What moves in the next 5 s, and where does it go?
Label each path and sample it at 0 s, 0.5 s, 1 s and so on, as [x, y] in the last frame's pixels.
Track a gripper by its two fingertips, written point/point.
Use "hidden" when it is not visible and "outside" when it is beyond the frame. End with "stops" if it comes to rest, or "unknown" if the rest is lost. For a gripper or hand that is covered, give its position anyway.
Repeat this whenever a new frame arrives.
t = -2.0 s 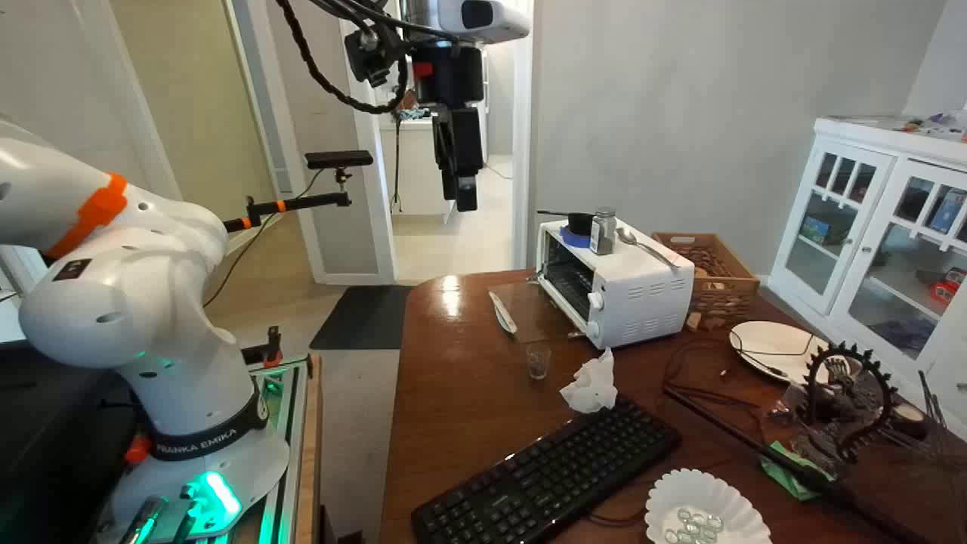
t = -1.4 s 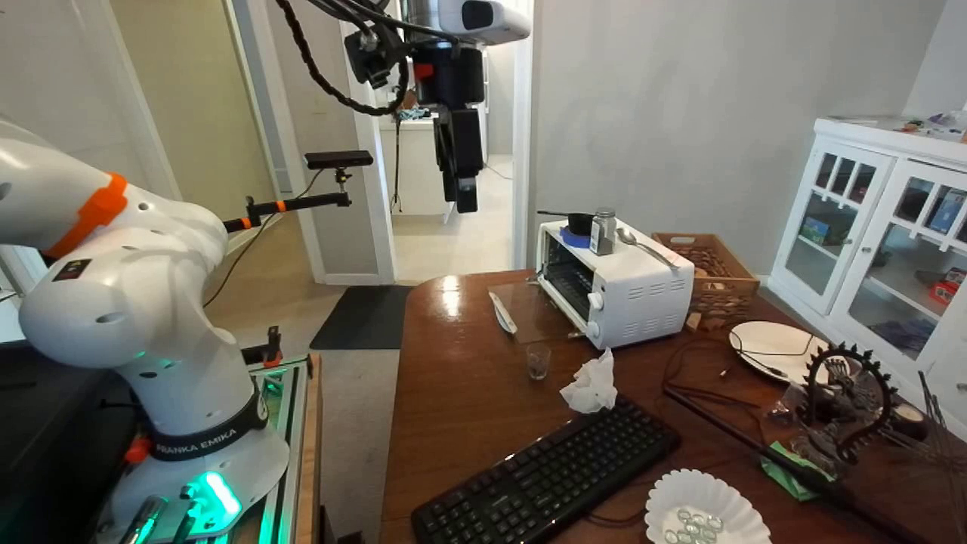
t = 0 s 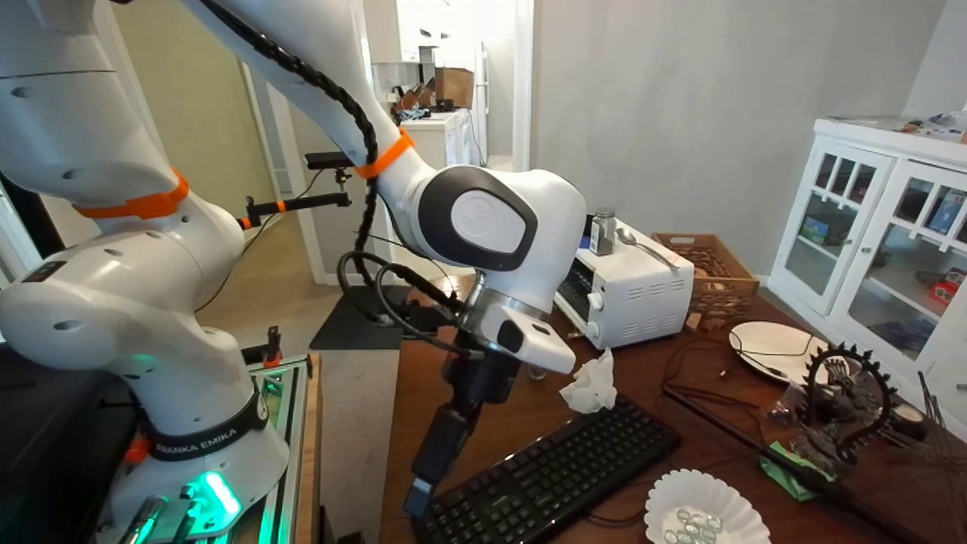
gripper: [416, 512]/[439, 476] [422, 532]/[455, 499] outside outside outside outside outside outside outside outside outside

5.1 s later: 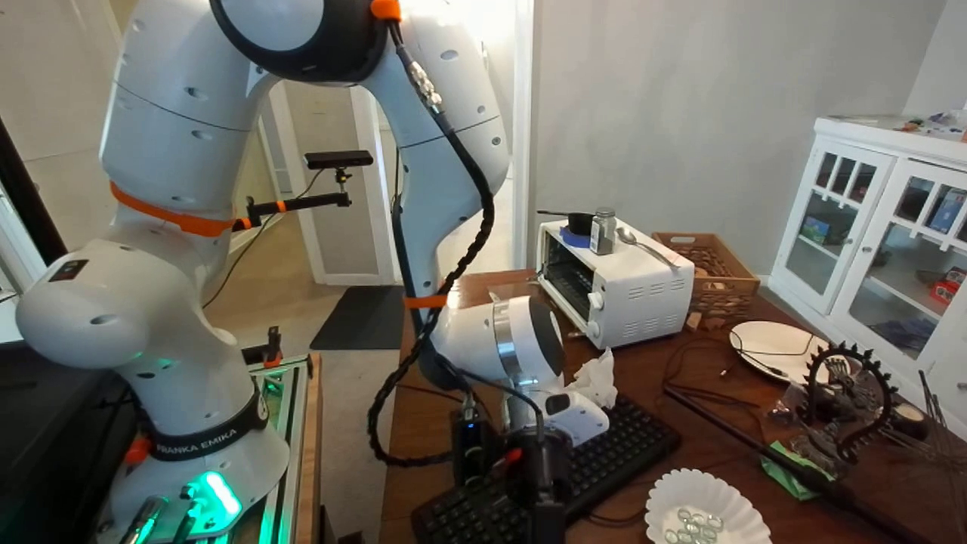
black rectangular tray: hidden hidden [648, 496] [628, 462] [623, 459] [625, 454] [623, 342] [606, 277] [600, 266] [578, 250] [570, 248]
gripper: outside outside [643, 513]/[639, 521] [612, 458]/[607, 463] [608, 455]/[602, 461] [610, 448]/[605, 454] [626, 331]/[622, 338] [589, 278]/[586, 285] [593, 270]/[591, 277] [563, 259]/[561, 265] [547, 247]/[545, 253]

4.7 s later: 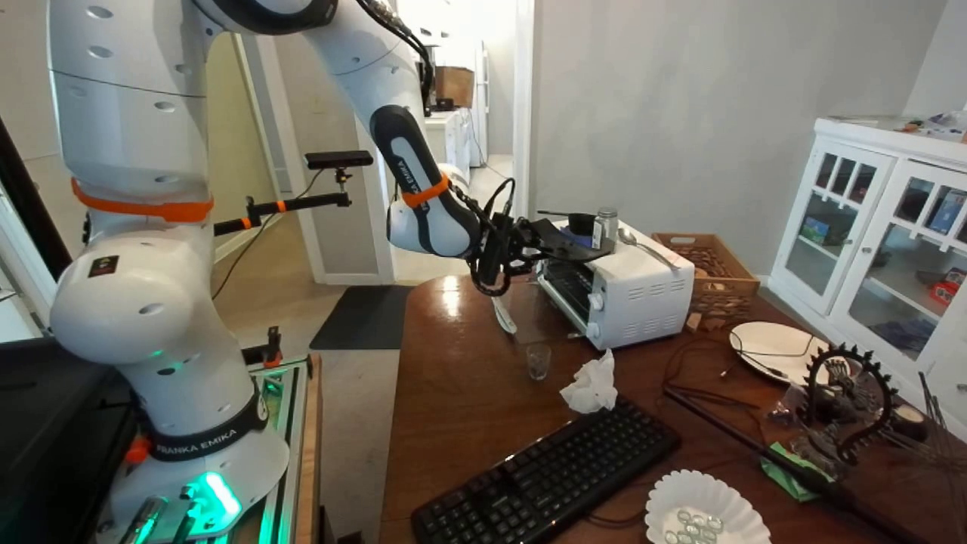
black rectangular tray: [567, 242] [572, 251] [570, 251] [549, 234] [522, 206] [505, 199] [502, 230] [527, 271] [562, 299] [558, 280] [558, 271]
gripper: [550, 249]/[548, 255] [558, 258]/[555, 263] [557, 258]/[554, 263] [544, 247]/[541, 253] [505, 204]/[503, 209] [502, 203]/[500, 207] [481, 227]/[477, 231] [519, 284]/[515, 288] [549, 309]/[545, 314] [536, 279]/[533, 284] [533, 263]/[530, 267]

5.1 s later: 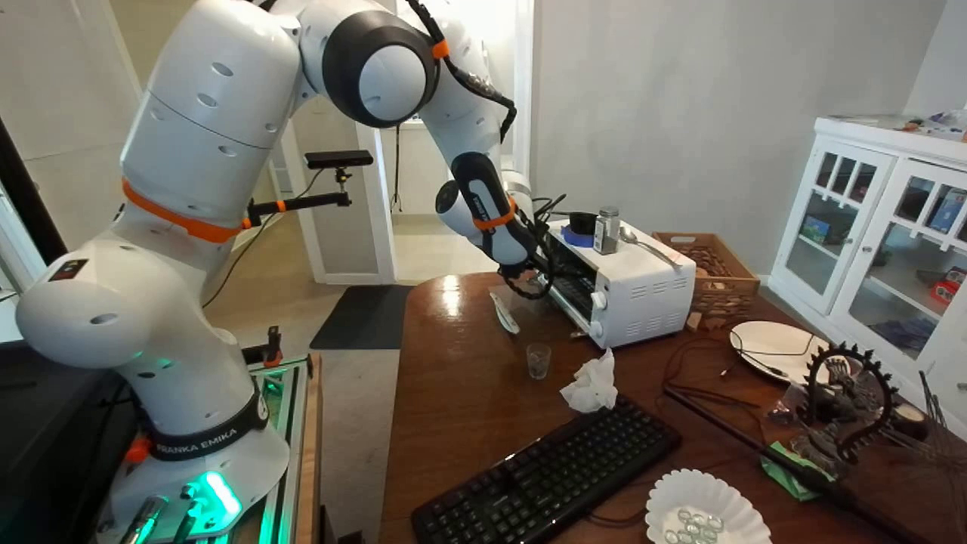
black rectangular tray: [558, 270] [567, 279] [571, 280] [574, 281] [575, 279] [576, 277] [577, 280] [577, 280] [576, 280] [571, 280] [565, 280]
gripper: [534, 264]/[531, 269] [547, 275]/[544, 280] [555, 277]/[552, 282] [563, 279]/[560, 284] [569, 274]/[563, 284] [571, 265]/[567, 274] [562, 285]/[561, 287] [572, 291]/[572, 292] [583, 289]/[581, 294] [567, 270]/[556, 292] [525, 246]/[510, 275]

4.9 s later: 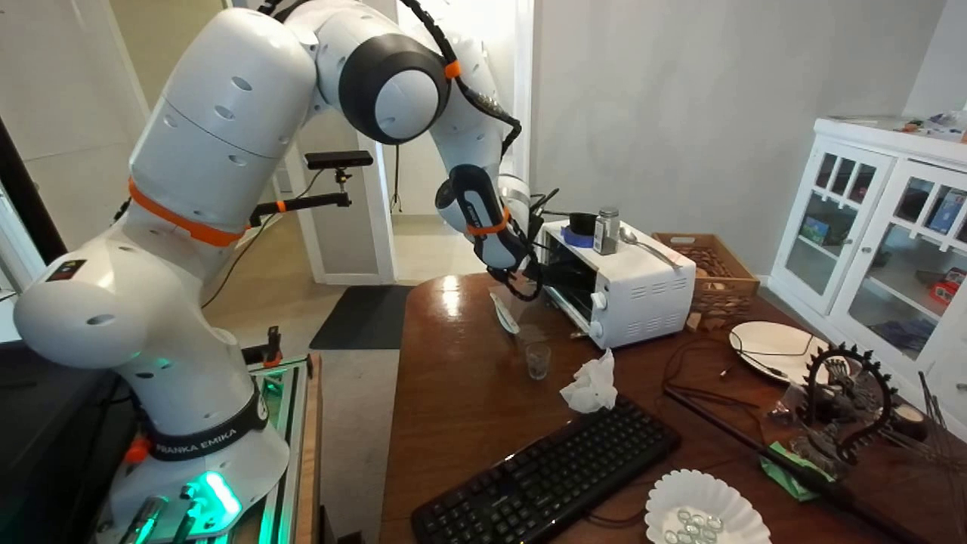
gripper: [530, 249]/[514, 277] [524, 241]/[507, 269] [524, 242]/[506, 270] [512, 254]/[493, 279] [520, 258]/[503, 278] [505, 266]/[500, 273] [513, 271]/[513, 271] [526, 274]/[526, 274] [539, 281]/[539, 281] [551, 285]/[551, 285] [558, 288]/[558, 288]

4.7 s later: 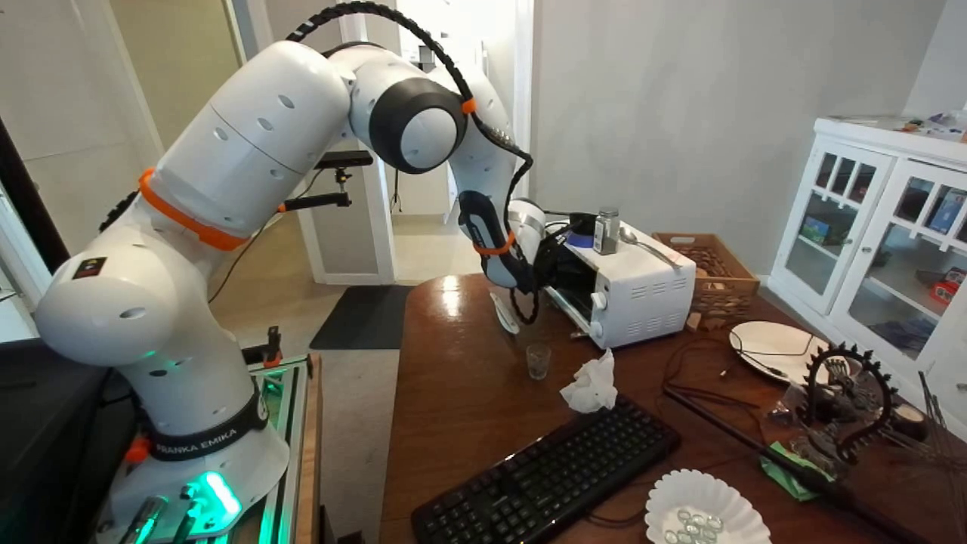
gripper: [555, 286]/[555, 286] [558, 289]/[558, 289] [516, 272]/[516, 273] [502, 274]/[502, 274] [496, 305]/[495, 305] [538, 317]/[537, 317] [574, 298]/[574, 298] [572, 288]/[572, 289] [561, 289]/[561, 289] [566, 283]/[565, 283] [569, 282]/[568, 282]

